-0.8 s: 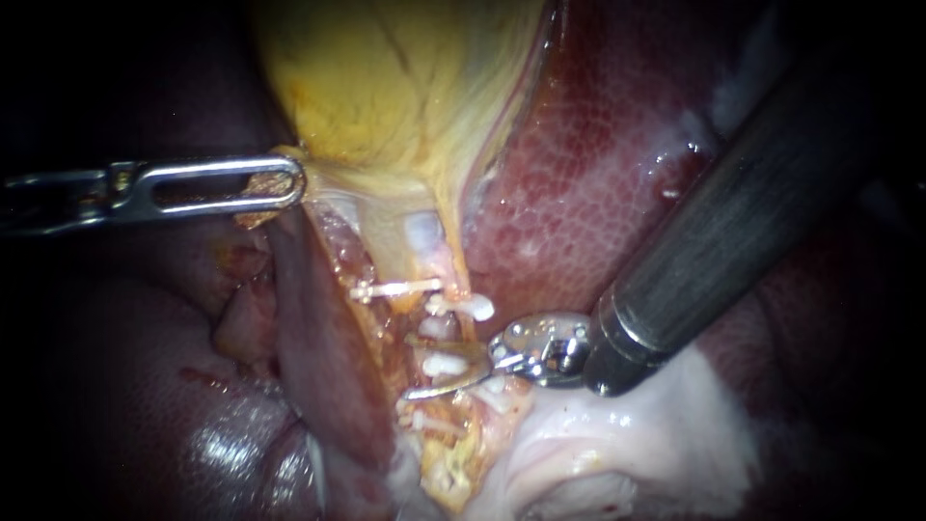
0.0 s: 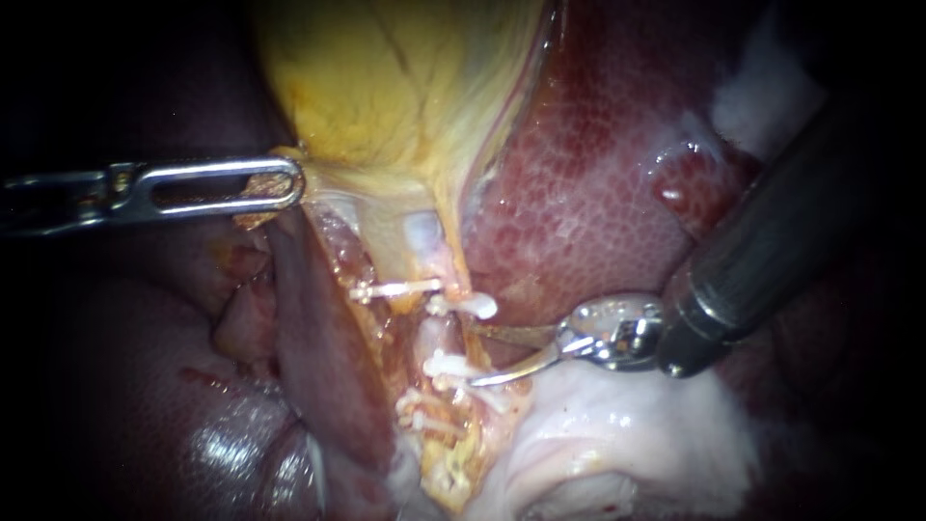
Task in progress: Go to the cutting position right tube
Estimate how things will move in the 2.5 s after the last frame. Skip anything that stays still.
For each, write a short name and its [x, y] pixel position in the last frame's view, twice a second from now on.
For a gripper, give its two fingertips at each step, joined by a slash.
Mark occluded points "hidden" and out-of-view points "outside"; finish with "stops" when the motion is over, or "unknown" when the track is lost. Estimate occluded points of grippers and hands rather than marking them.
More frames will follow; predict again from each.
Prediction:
left gripper: [302, 181]/[298, 187] [309, 179]/[304, 184] [315, 176]/[310, 182] [327, 176]/[322, 182] [344, 178]/[338, 184] [343, 178]/[337, 184]
right gripper: [470, 382]/[476, 330] [453, 385]/[459, 332] [436, 389]/[443, 333] [416, 391]/[422, 335] [396, 392]/[400, 337] [392, 392]/[399, 337]

